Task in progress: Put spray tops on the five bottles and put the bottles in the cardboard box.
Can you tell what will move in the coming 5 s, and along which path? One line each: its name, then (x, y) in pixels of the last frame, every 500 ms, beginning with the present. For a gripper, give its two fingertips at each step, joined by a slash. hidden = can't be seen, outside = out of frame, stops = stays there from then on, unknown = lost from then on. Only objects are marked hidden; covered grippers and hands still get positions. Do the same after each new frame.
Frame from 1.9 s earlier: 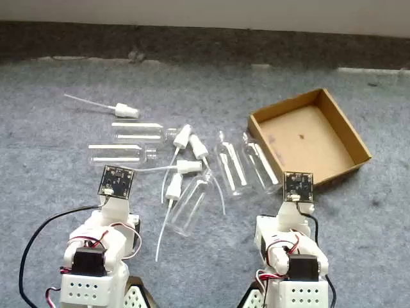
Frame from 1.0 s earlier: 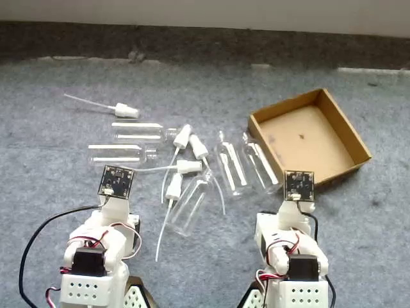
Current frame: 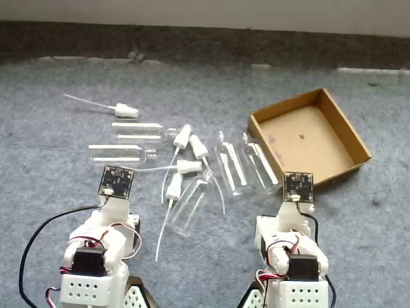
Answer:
clear plastic bottle: (231, 166) (231, 166) (231, 166) (231, 166) (231, 166) (231, 166) (231, 166) (231, 166) (229, 166) (224, 167) (220, 168)
right gripper: (277, 217)/(284, 217) (288, 201)/(294, 203) (288, 194)/(296, 194) (289, 186)/(298, 185) (290, 178)/(300, 176) (258, 166)/(274, 160) (244, 161)/(265, 154) (240, 160)/(265, 152) (241, 163)/(270, 154) (241, 168)/(271, 158) (242, 172)/(272, 161)

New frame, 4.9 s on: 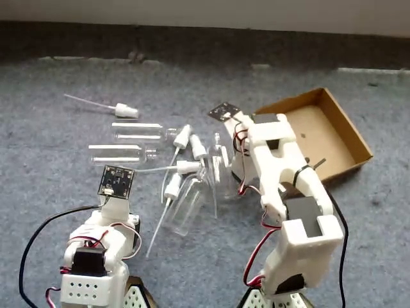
clear plastic bottle: hidden hidden hidden (263, 143) (267, 155) (263, 164) (261, 169) (261, 173) (265, 172) stops
clear plastic bottle: (220, 167) (218, 168) (230, 167) (239, 166) stops
left gripper: (117, 216)/(124, 218) (117, 216)/(124, 218) (117, 216)/(124, 218) (117, 216)/(124, 218) (117, 216)/(124, 218) (114, 207)/(120, 210) (114, 190)/(120, 194) (123, 171)/(131, 178) (149, 150)/(162, 160) (170, 133)/(187, 145) (174, 131)/(193, 143)
right gripper: (241, 172)/(272, 161) (245, 171)/(270, 161) (246, 154)/(274, 145) (250, 145)/(281, 137) (252, 162)/(284, 154) (245, 165)/(279, 161) (241, 167)/(276, 164) (242, 170)/(276, 167) (248, 169)/(281, 167) stops

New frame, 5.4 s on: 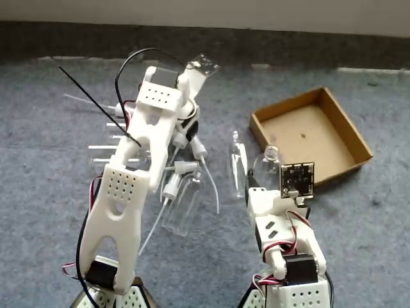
clear plastic bottle: (268, 172) (268, 172) (268, 172) (265, 172) (247, 166) (228, 160) (219, 161) (219, 164) (219, 165) stops
white spray top with tube: (175, 156) (170, 153) hidden hidden (193, 83) (188, 62) (169, 48) (156, 49) (147, 84) (157, 99) (194, 96)
clear plastic bottle: (138, 133) (133, 132) (130, 132) (129, 132) (129, 132) (129, 132) (129, 132) (129, 132) (129, 132) hidden (129, 132)
left gripper: (170, 131)/(189, 141) (168, 132)/(182, 141) (178, 127)/(191, 134) (194, 107)/(207, 116) (191, 63)/(208, 69) (180, 29)/(204, 35) (155, 12)/(185, 19) (138, 9)/(171, 16) (132, 46)/(163, 52) (146, 65)/(173, 72) (185, 63)/(211, 72)
right gripper: (250, 168)/(284, 167) (250, 168)/(284, 167) (250, 168)/(284, 167) (247, 168)/(281, 167) (228, 160)/(263, 157) (208, 153)/(244, 147) (199, 155)/(237, 147) (200, 159)/(236, 152) (200, 160)/(236, 153) stops

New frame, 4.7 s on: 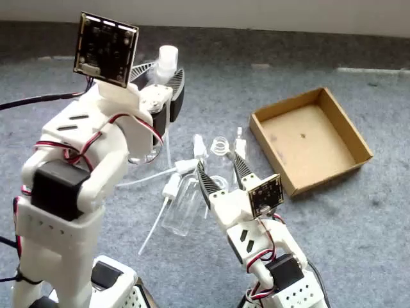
white spray top with tube: (167, 95) (212, 96) (205, 92) (199, 89) (205, 101) (204, 94) (213, 122) (222, 150) (219, 154) stops
left gripper: (157, 62)/(182, 69) (204, 64)/(231, 74) (191, 66)/(220, 74) (177, 67)/(210, 75) (191, 80)/(218, 89) (186, 73)/(216, 80) (201, 103)/(226, 112) (216, 133)/(236, 144) (213, 137)/(233, 148) (211, 139)/(231, 150) (208, 141)/(230, 152)

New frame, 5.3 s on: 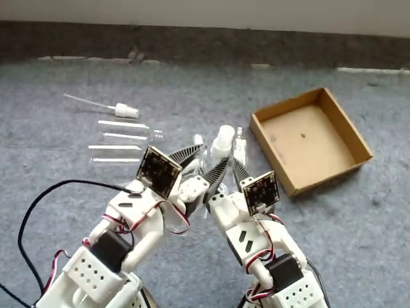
clear plastic bottle: (218, 171) (218, 170) (225, 179) (230, 173) (234, 162) (219, 162) (190, 170) (193, 164) (215, 156) (269, 147) (312, 137)
white spray top with tube: (220, 151) (220, 151) (226, 161) (231, 153) (235, 141) (219, 143) (199, 163) (215, 170) (233, 165) (279, 151) (315, 135)
left gripper: (204, 144)/(229, 156) (182, 168)/(205, 181) (149, 157)/(164, 161) (159, 165)/(171, 168) (181, 178)/(193, 182) (196, 187)/(208, 192) (189, 181)/(202, 185) (175, 165)/(187, 169) (175, 160)/(186, 162) (172, 156)/(184, 160) (170, 154)/(181, 157)
right gripper: (200, 168)/(234, 159) (200, 167)/(234, 159) (209, 182)/(242, 172) (212, 172)/(247, 161) (214, 154)/(251, 144) (198, 155)/(233, 140) (173, 170)/(202, 147) (181, 164)/(208, 144) (201, 155)/(230, 140) (254, 139)/(285, 132) (295, 124)/(329, 124)

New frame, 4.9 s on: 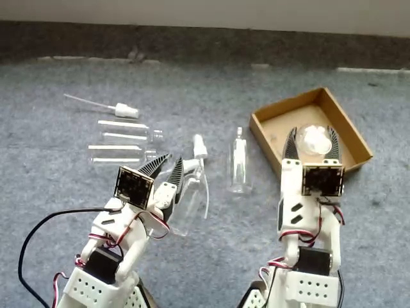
clear plastic bottle: (312, 141) (310, 124) (322, 112) (322, 110) (320, 109) (321, 109) (322, 109) hidden hidden hidden (322, 112)
white spray top with tube: (316, 140) (314, 116) (331, 101) (332, 96) (331, 94) (333, 94) (335, 94) hidden hidden hidden (336, 94)
left gripper: (170, 153)/(181, 157) (170, 155)/(181, 158) (169, 157)/(181, 160) (169, 157)/(181, 160) (169, 158)/(181, 160) (169, 158)/(181, 160) (169, 158)/(181, 160) (169, 158)/(181, 160) (169, 158)/(181, 160) (169, 158)/(180, 160) (159, 154)/(168, 156)
right gripper: (295, 127)/(329, 126) (294, 114)/(326, 114) (309, 98)/(338, 105) (312, 94)/(339, 100) (311, 94)/(339, 99) (310, 94)/(343, 101) (310, 94)/(348, 102) (317, 82)/(359, 92) (327, 67)/(372, 80) (304, 64)/(356, 72) (254, 90)/(304, 89)

